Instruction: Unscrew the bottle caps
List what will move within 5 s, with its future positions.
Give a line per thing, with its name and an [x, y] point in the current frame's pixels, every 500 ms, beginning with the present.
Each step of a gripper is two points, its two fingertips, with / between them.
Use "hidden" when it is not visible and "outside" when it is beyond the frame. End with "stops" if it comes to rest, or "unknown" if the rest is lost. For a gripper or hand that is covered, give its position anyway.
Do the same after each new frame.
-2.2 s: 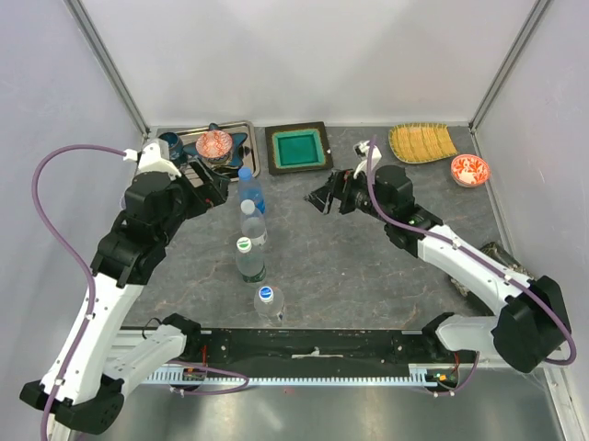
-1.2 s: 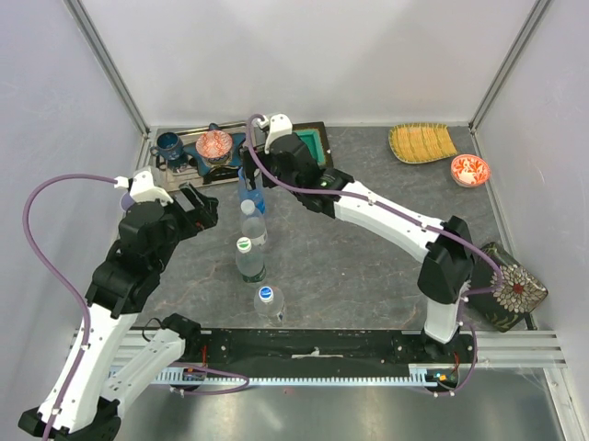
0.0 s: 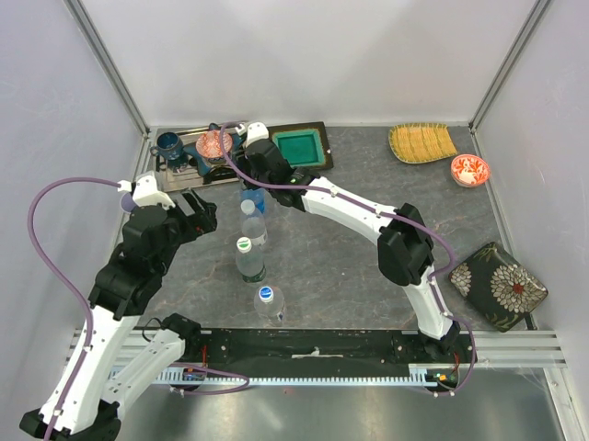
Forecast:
blue-label water bottle: [251, 193] [289, 167] [327, 173] [315, 201] [305, 208] [299, 209] [296, 207] [297, 203] [301, 196] [304, 189] [304, 190]
blue bottle cap: hidden hidden hidden hidden hidden [326, 159] [324, 158] [326, 156] [330, 152] stops
robot's left gripper: [182, 215]/[213, 204] [188, 193]/[220, 182] [270, 126]/[293, 130] [300, 160]/[304, 183] [313, 172]/[316, 194] [320, 181]/[322, 202] [324, 191]/[324, 207] [322, 193]/[324, 205] [323, 178]/[334, 192] [318, 170]/[331, 184] [318, 172]/[331, 186]
robot's right gripper: [241, 175]/[254, 171] [284, 143]/[298, 140] [351, 130]/[363, 130] [333, 160]/[340, 157] [321, 160]/[326, 156] [309, 167]/[314, 162] [309, 163]/[314, 158] [308, 159]/[325, 149] [336, 128]/[358, 127] [328, 135]/[347, 137] [324, 141]/[333, 141]

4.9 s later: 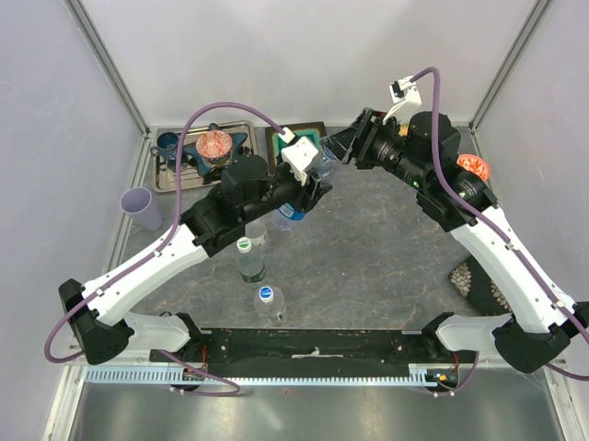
blue-label water bottle: [304, 189] [304, 193] [306, 208] [301, 222] [296, 231] [299, 221] [304, 204] [307, 188] stops
blue bottle cap: [331, 148] [332, 152] [340, 171] [336, 186] [333, 198] [333, 183] [334, 163] [332, 148] stops
robot's left gripper: [318, 171]/[331, 185] [319, 175]/[332, 190] [329, 195]/[335, 212] [331, 217]/[324, 232] [325, 230]/[313, 243] [325, 220]/[315, 235] [333, 186]/[337, 201] [318, 168]/[333, 182] stops
robot's right gripper: [324, 139]/[338, 141] [326, 146]/[334, 146] [327, 164]/[334, 159] [326, 187]/[328, 175] [323, 205]/[323, 191] [320, 198]/[327, 169] [326, 147]/[345, 130] [328, 132]/[354, 132] [326, 132]/[344, 133] [325, 133]/[342, 135] [326, 139]/[332, 139]

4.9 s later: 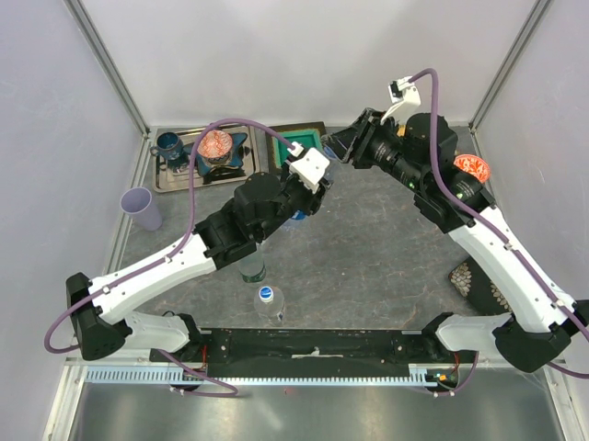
blue-label water bottle: [306, 189] [303, 204] [299, 221] [297, 218] [296, 209] [287, 197] [270, 194] [267, 198] [267, 200] [285, 195] [305, 201]
blue bottle cap: [331, 150] [332, 166] [333, 184] [347, 171] [359, 158] hidden hidden hidden [338, 236] stops
robot's left gripper: [316, 168]/[332, 181] [322, 174]/[334, 190] [326, 212]/[317, 227] [321, 224]/[308, 238] [326, 207]/[318, 219] [298, 168]/[302, 186] [288, 175]/[295, 191] [284, 179]/[292, 196] [284, 181]/[291, 197] [299, 177]/[306, 192] [333, 190]/[337, 204]
robot's right gripper: [325, 138]/[335, 138] [326, 147]/[334, 145] [322, 183]/[324, 172] [324, 202]/[322, 189] [365, 136]/[372, 129] [354, 230]/[362, 230] [347, 236]/[355, 237] [340, 228]/[349, 228] [329, 231]/[354, 231] [347, 138]/[375, 140] [322, 158]/[344, 150]

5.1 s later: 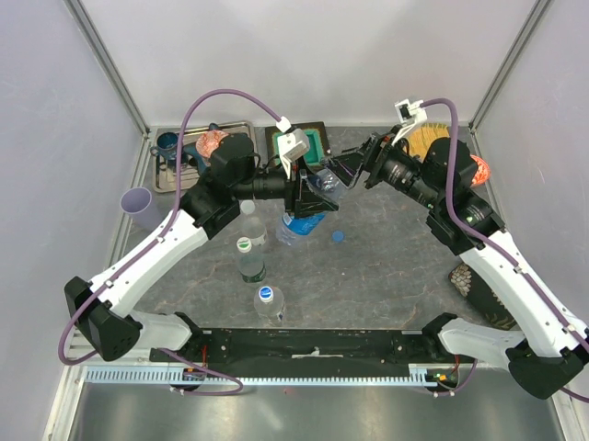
blue-label water bottle: [310, 204] [312, 204] [323, 188] [354, 141] hidden hidden [380, 151] stops
robot's left gripper: [334, 191]/[338, 206] [332, 188]/[337, 203] [317, 168]/[334, 195] [268, 156]/[295, 184] [263, 179]/[288, 206] [263, 183]/[288, 210] [264, 186]/[289, 212] [267, 187]/[291, 212] [268, 187]/[292, 213] [268, 187]/[292, 213] [238, 179]/[270, 196]
robot's right gripper: [323, 160]/[342, 152] [327, 161]/[333, 158] [334, 159]/[343, 157] [386, 104]/[398, 108] [395, 110]/[406, 113] [390, 122]/[399, 125] [388, 125]/[397, 128] [384, 128]/[399, 132] [377, 128]/[402, 135] [373, 126]/[402, 133] [335, 131]/[370, 133]

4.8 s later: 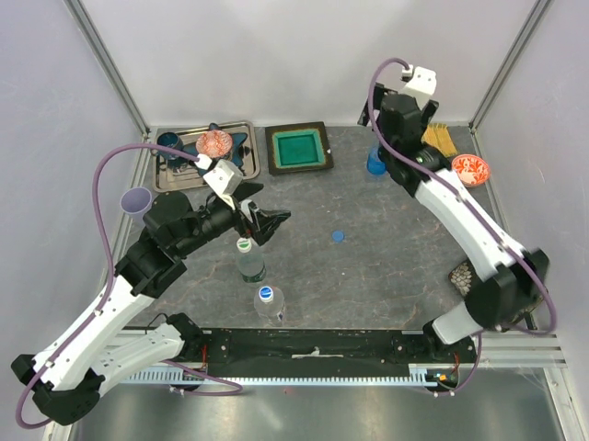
clear white-capped bottle with red and white label: [253, 226] [253, 226] [253, 226] [253, 226] [259, 221] [296, 191] [315, 186] [310, 195] [296, 200] [283, 204] [293, 199]
robot's left gripper: [264, 185]/[289, 210] [181, 182]/[220, 183] [166, 194]/[205, 192] [167, 197]/[205, 195] [168, 200]/[206, 197] [175, 197]/[213, 195] [220, 122]/[252, 122] [299, 157]/[299, 174] [307, 181]/[305, 208] [311, 192]/[309, 211] [313, 190]/[316, 209]
robot's right gripper: [373, 107]/[407, 117] [275, 185]/[304, 174] [236, 198]/[264, 184] [234, 211]/[260, 197] [242, 209]/[258, 201] [272, 191]/[283, 187] [342, 140]/[355, 139] [321, 167]/[332, 164] [304, 163]/[312, 159] [301, 162]/[308, 158] [301, 153]/[322, 145]

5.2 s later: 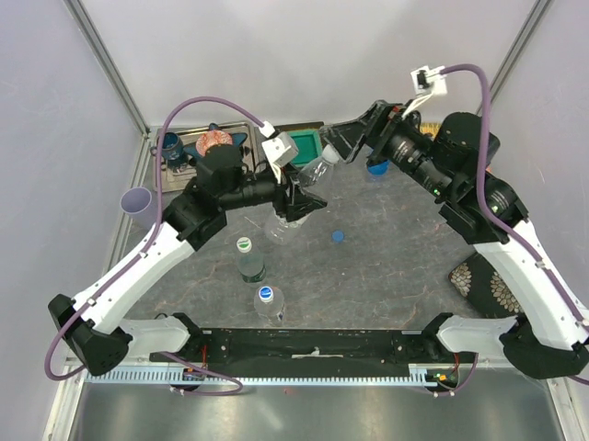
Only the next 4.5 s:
clear white-capped bottle with red and white label: [298, 197] [302, 186] [301, 184] [299, 186] [292, 197] [282, 216] [277, 228] [288, 215] [299, 201] [302, 191]
robot's left gripper: [316, 182]/[326, 201] [308, 171]/[326, 187] [305, 168]/[324, 184] [304, 169]/[323, 186] [306, 177]/[319, 197] [312, 210]/[303, 231] [308, 224]/[294, 242] [312, 212]/[302, 232] [318, 187]/[324, 207] [306, 172]/[325, 190]
robot's right gripper: [323, 127]/[350, 124] [323, 123]/[350, 126] [314, 132]/[334, 134] [316, 136]/[321, 137] [308, 146]/[316, 143] [303, 178]/[304, 167] [303, 193]/[302, 181] [299, 189]/[304, 165] [305, 142]/[327, 129] [315, 134]/[343, 134]

